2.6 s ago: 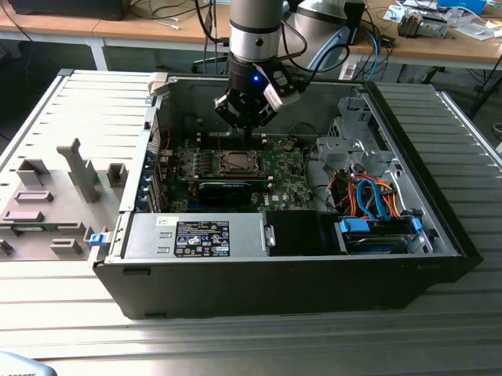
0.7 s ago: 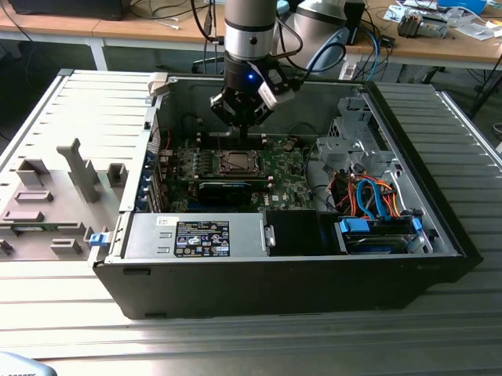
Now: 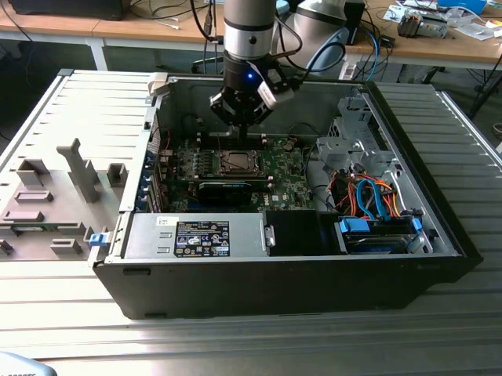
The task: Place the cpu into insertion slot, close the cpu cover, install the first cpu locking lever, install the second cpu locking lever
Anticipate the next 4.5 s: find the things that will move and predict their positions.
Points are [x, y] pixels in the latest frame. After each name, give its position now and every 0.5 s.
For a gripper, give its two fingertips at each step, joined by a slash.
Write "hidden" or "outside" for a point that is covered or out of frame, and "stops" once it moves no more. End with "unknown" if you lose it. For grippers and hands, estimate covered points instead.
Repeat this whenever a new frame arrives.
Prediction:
gripper: [242, 141]/[242, 141] [242, 140]/[242, 140] [241, 140]/[241, 140] [241, 138]/[241, 138] [239, 138]/[239, 138] [236, 138]/[236, 138] [234, 138]/[234, 138] stops

